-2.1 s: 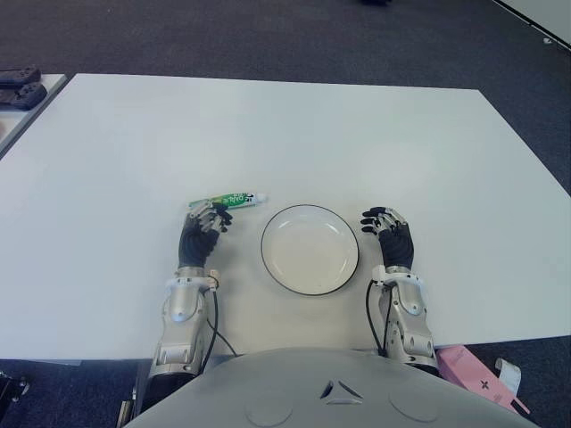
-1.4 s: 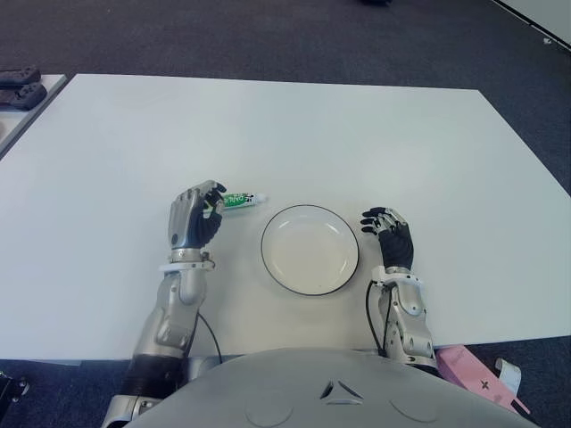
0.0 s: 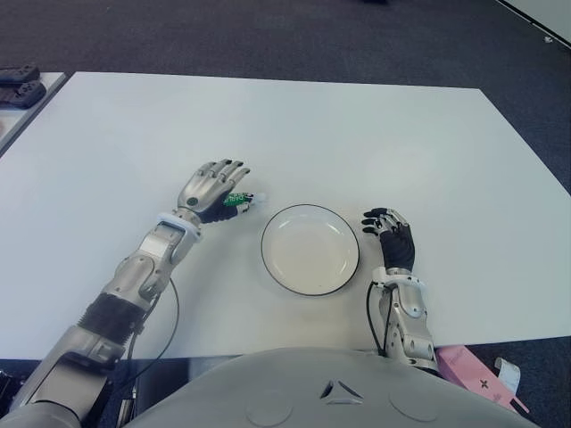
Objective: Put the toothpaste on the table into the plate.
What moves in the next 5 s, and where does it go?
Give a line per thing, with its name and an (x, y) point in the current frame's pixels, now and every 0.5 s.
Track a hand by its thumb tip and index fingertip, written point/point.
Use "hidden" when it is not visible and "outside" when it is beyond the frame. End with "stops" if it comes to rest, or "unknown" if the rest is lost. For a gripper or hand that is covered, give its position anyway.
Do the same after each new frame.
green and white toothpaste tube: (228, 202) (228, 202) (227, 200) (227, 201) (224, 199) (218, 199) (210, 199) (199, 200) (187, 202) stops
left robot hand: (249, 203)/(250, 170) (255, 220)/(259, 190) (256, 231)/(265, 201) (256, 234)/(267, 205) (256, 220)/(265, 193) (248, 208)/(254, 183) (238, 197)/(242, 175) (226, 189)/(223, 170) (212, 182)/(202, 165) stops

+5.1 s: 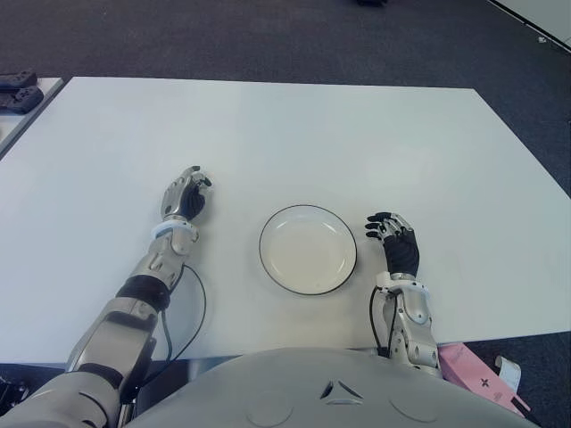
left robot hand: (211, 185)/(199, 168) (210, 185)/(200, 169) (210, 186)/(200, 171) (207, 185)/(205, 172) (204, 176)/(212, 165) (210, 163)/(223, 153) (225, 163)/(241, 154) (222, 172)/(229, 164) (212, 179)/(201, 161) (206, 184)/(190, 169) (205, 189)/(186, 176)

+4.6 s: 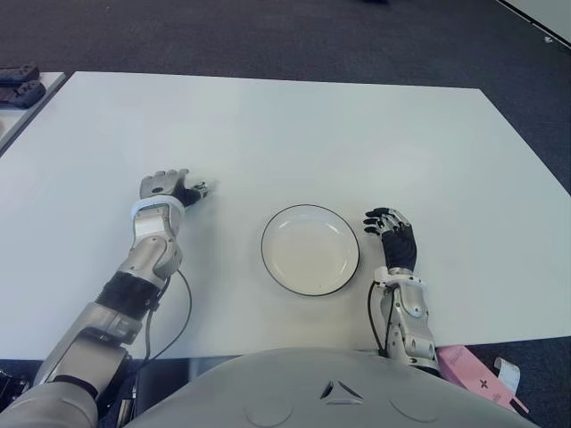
left robot hand: (205, 185)/(188, 171) (205, 190)/(185, 177) (207, 193)/(186, 181) (211, 197)/(189, 184) (213, 201)/(190, 188) (213, 203)/(191, 190) (212, 205)/(191, 191) (210, 207)/(191, 192) (200, 204)/(189, 190) (192, 199)/(187, 186) (191, 198)/(188, 186)

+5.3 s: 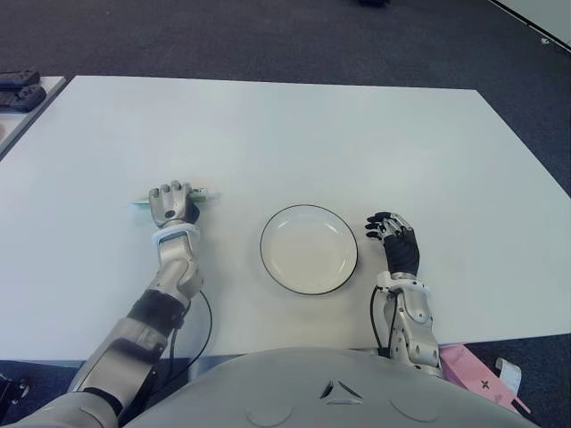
green and white toothpaste tube: (175, 199) (172, 202) (168, 215) stops
left robot hand: (191, 198)/(188, 185) (187, 195)/(187, 184) (191, 178)/(195, 166) (210, 158)/(217, 146) (244, 150)/(255, 138) (234, 162)/(242, 151) (212, 180)/(215, 169) (206, 185)/(207, 168) (201, 192)/(200, 169) (197, 206)/(195, 186) (192, 220)/(189, 202)

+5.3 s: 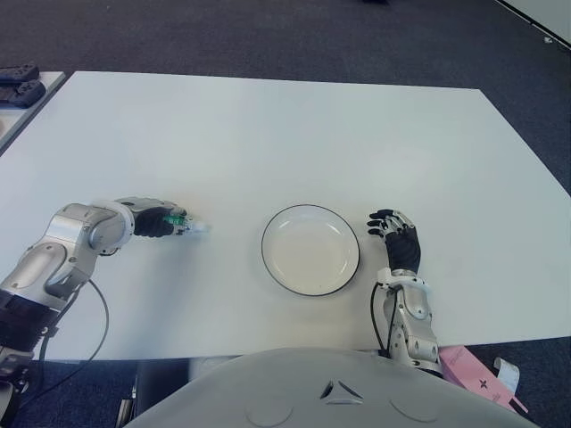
green and white toothpaste tube: (163, 218) (163, 218) (163, 219) (164, 221) (164, 217) (163, 214) (162, 212) (154, 203) (150, 199) stops
left robot hand: (189, 229)/(186, 213) (188, 231)/(188, 211) (189, 231)/(191, 207) (194, 227)/(195, 203) (196, 217)/(197, 197) (195, 213)/(198, 193) (194, 209)/(199, 190) (185, 205)/(194, 192) stops

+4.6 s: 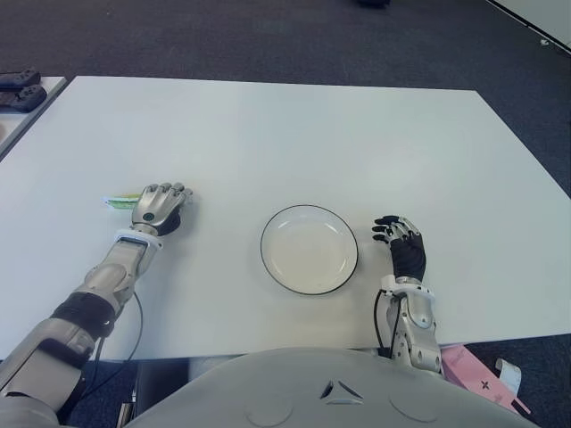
green and white toothpaste tube: (150, 199) (149, 200) (152, 209) (153, 215) stops
left robot hand: (181, 204)/(191, 193) (182, 204)/(191, 193) (189, 195)/(198, 181) (195, 173)/(205, 157) (211, 163)/(221, 146) (227, 160)/(237, 143) (199, 179)/(204, 164) (171, 198)/(171, 186) (169, 203)/(166, 190) (169, 207)/(165, 192) (163, 212)/(164, 197)

